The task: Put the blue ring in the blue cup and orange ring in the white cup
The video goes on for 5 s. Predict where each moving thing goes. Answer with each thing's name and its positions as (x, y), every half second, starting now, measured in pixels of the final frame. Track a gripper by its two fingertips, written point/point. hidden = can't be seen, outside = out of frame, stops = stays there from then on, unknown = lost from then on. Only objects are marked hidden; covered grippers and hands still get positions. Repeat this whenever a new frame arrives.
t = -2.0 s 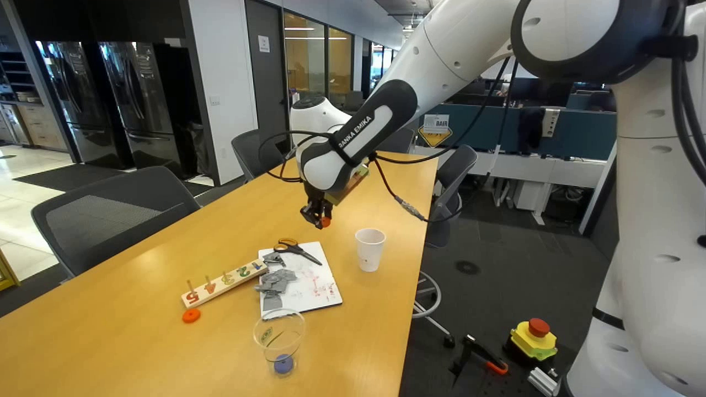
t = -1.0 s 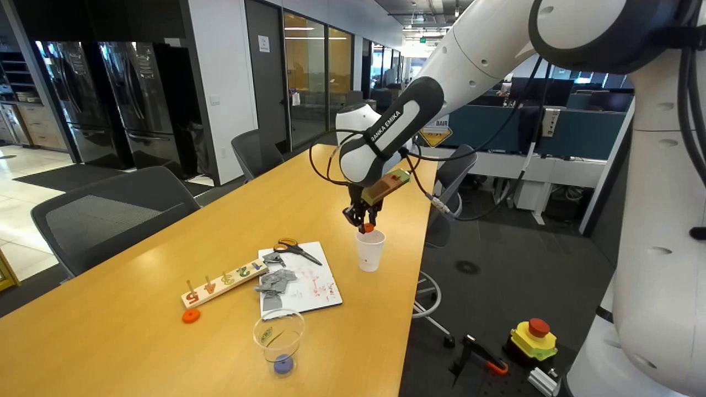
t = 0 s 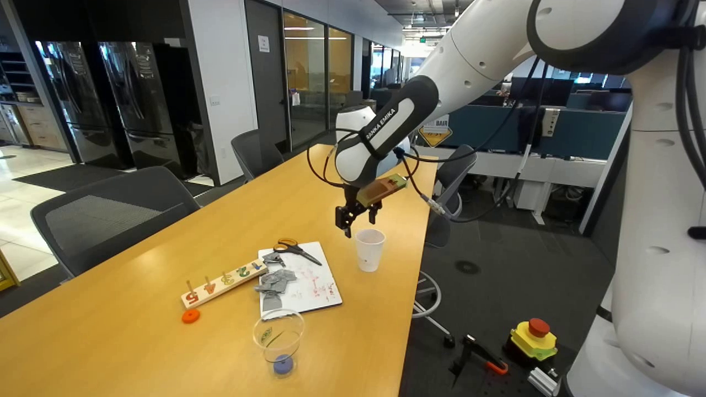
gripper: (372, 223)/(350, 236) (323, 233)/(300, 249) (276, 267)/(251, 289) (248, 285)/(225, 308) (232, 291)/(207, 313) (218, 298)/(188, 321) (213, 299)/(178, 320) stops

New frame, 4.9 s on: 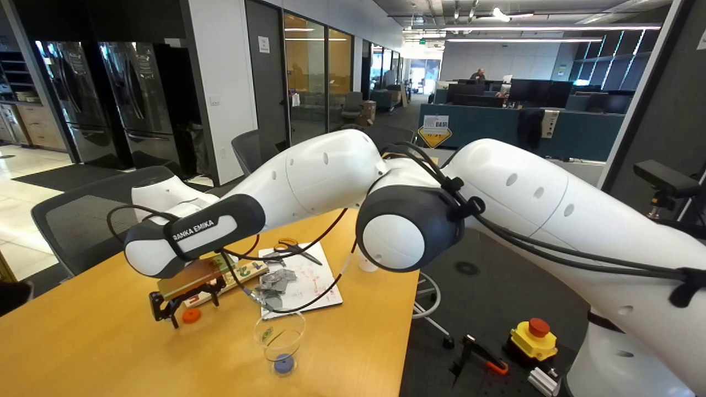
orange ring: (191, 315) (191, 315) (193, 313) (203, 291) (234, 251) (278, 228) (319, 219) (355, 219) (390, 219) (412, 220) (392, 239)
gripper: (216, 303)/(179, 323) (213, 306)/(177, 325) (203, 309)/(186, 318) (212, 293)/(196, 301) (243, 244)/(230, 250) (285, 226)/(273, 231) (328, 217)/(317, 223) (360, 222)/(349, 228) (401, 218)/(388, 224) (420, 217)/(407, 223) (401, 235)/(387, 240)

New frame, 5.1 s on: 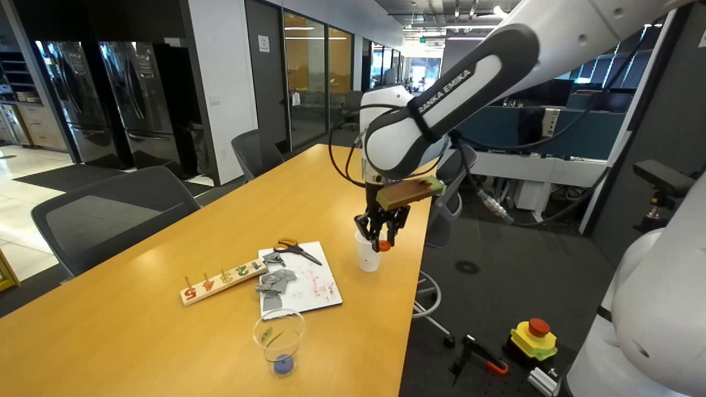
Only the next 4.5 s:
orange ring: (383, 246) (348, 246) (338, 235) (344, 228) (356, 226) (366, 226) (370, 238) hidden hidden hidden
gripper: (391, 243)/(378, 249) (352, 248)/(341, 252) (339, 233)/(327, 237) (353, 224)/(342, 230) (362, 224)/(352, 231) (372, 223)/(362, 229) (377, 224)/(366, 232) (376, 215)/(354, 229) (355, 211)/(334, 223) (349, 215)/(329, 226)

